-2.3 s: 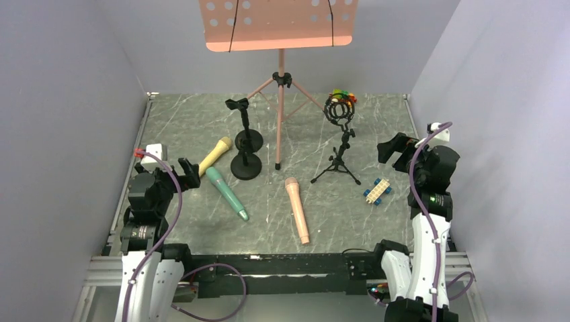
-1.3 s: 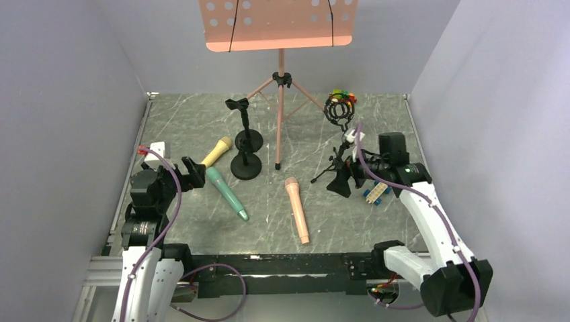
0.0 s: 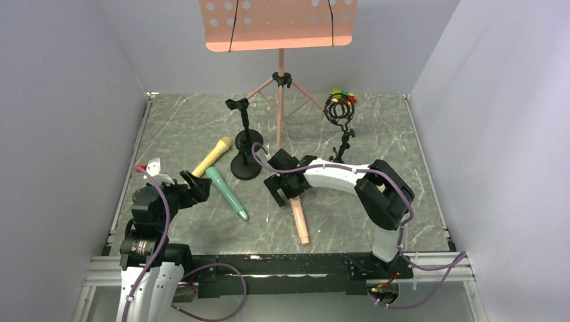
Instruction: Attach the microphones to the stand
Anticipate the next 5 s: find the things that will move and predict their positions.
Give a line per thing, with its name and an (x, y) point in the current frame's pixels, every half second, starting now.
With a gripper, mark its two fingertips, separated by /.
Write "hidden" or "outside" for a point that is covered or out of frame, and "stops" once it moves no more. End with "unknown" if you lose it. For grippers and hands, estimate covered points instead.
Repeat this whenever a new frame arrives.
pink microphone: (297, 210) (298, 194) (299, 178) (300, 161) (302, 146) (306, 147) (307, 150) (295, 150) (289, 163) (293, 175) (298, 177)
robot's left gripper: (187, 185)/(209, 179) (190, 186)/(211, 180) (208, 185)/(226, 186) (249, 198)/(258, 206) (291, 184)/(306, 194) (305, 164)/(324, 169) (311, 166)/(318, 168) (292, 162)/(299, 168) (275, 180)/(278, 189) (275, 189)/(276, 198) (281, 189)/(282, 198)
robot's right gripper: (281, 203)/(301, 189) (286, 201)/(302, 192) (289, 201)/(297, 196) (286, 156)/(293, 152) (290, 135)/(298, 131) (297, 137)/(304, 134) (299, 139)/(305, 136) (306, 160)/(316, 141) (320, 179)/(324, 151) (317, 183)/(316, 156) (308, 188)/(302, 161)

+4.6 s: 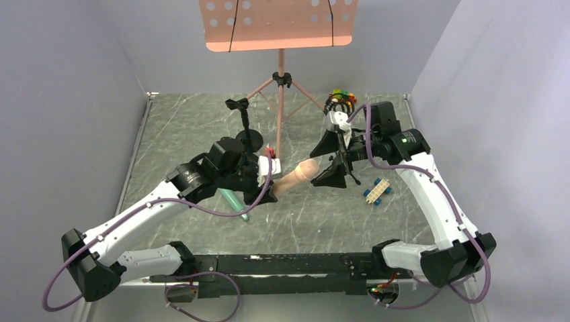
pink microphone: (294, 178) (300, 176) (300, 178) (300, 178) (301, 176) (302, 171) (335, 139) (367, 118) (369, 113) (361, 112) (354, 110)
robot's left gripper: (276, 191)/(277, 200) (282, 189)/(282, 198) (281, 190)/(282, 199) (282, 190)/(282, 199) (283, 188)/(284, 197) (282, 179)/(285, 199) (230, 151)/(250, 179) (222, 175)/(243, 196) stops
robot's right gripper: (313, 183)/(310, 156) (307, 189)/(301, 162) (307, 189)/(301, 164) (306, 190)/(300, 164) (304, 184)/(301, 170) (307, 181)/(304, 168) (338, 148)/(343, 134) (374, 127)/(386, 113) (374, 121)/(386, 111) (363, 119)/(374, 108) (354, 116)/(365, 106)

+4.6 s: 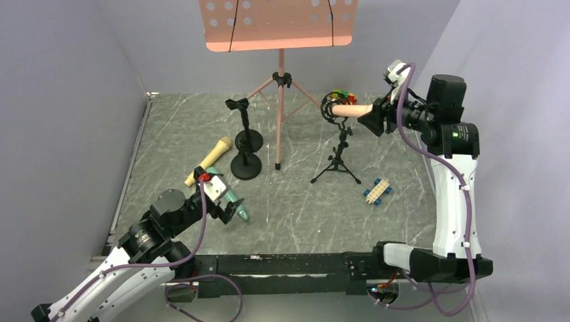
pink microphone: (358, 111) (352, 110) (346, 109) (338, 109) (338, 109) (338, 109) (338, 109) (338, 109) (339, 109) (341, 109) (359, 95)
black tripod stand with shock mount: (338, 140) (339, 140) (339, 140) (339, 141) (339, 141) (339, 141) (339, 141) (339, 140) (339, 140) (341, 139) (356, 127)
robot's right gripper: (358, 118)/(369, 107) (355, 115)/(367, 105) (341, 115)/(352, 106) (331, 120)/(352, 104) (358, 111)/(383, 91) (349, 157)/(369, 143) (332, 157)/(350, 143) (331, 150)/(347, 137) (333, 145)/(340, 139) (337, 142)/(338, 141) (357, 130)/(358, 130)

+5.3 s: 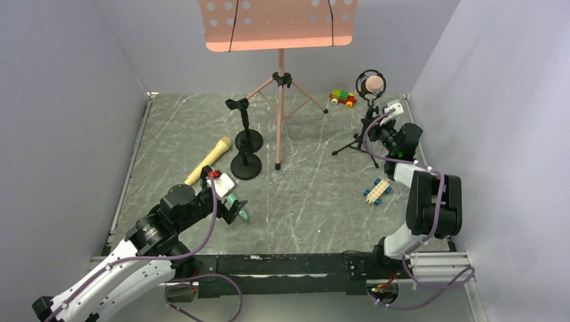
robot's left gripper: (228, 178)/(247, 200) (228, 178)/(247, 199) (227, 177)/(246, 199) (221, 175)/(243, 194) (220, 169)/(243, 180) (221, 157)/(244, 159) (216, 152)/(235, 143) (224, 130)/(248, 116) (225, 140)/(248, 129) (223, 146)/(249, 142) (228, 139)/(250, 139)
robot's right gripper: (363, 118)/(365, 117) (367, 111)/(371, 110) (364, 114)/(387, 107) (373, 121)/(397, 112) (361, 154)/(382, 141) (352, 169)/(370, 153) (351, 172)/(367, 155) (351, 172)/(367, 156) stops

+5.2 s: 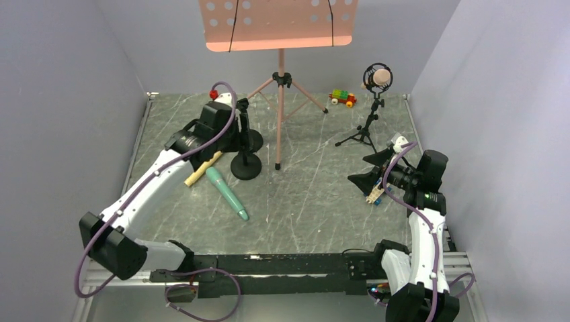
black round-base microphone stand: (246, 157) (246, 157) (246, 157) (247, 156) (259, 166) (277, 180) (280, 180) stops
robot's left gripper: (231, 142)/(251, 141) (234, 139)/(247, 138) (237, 147)/(247, 146) (244, 146)/(244, 146) (256, 157)/(256, 157) (276, 172)/(276, 172) (280, 171)/(280, 171) (281, 170)/(281, 170) stops
robot's right gripper: (349, 176)/(363, 158) (349, 176)/(363, 158) (349, 176)/(363, 158) (349, 176)/(363, 158) (344, 180)/(355, 161) (305, 179)/(316, 160) (289, 165)/(307, 156) (283, 168)/(302, 160) (286, 168)/(298, 162) (288, 166)/(291, 165) (289, 167)/(291, 165)

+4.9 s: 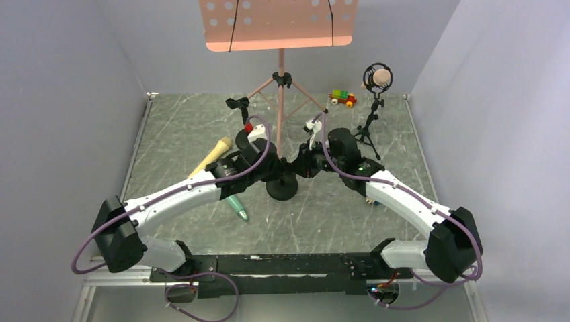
robot's left gripper: (284, 169)/(284, 169) (284, 168)/(284, 168) (283, 167)/(283, 167) (283, 167)/(283, 167) (283, 166)/(283, 166) (283, 164)/(285, 165) (275, 162)/(287, 165) (238, 181)/(255, 184) (214, 203)/(238, 192) (216, 192)/(236, 181) (211, 194)/(231, 183)

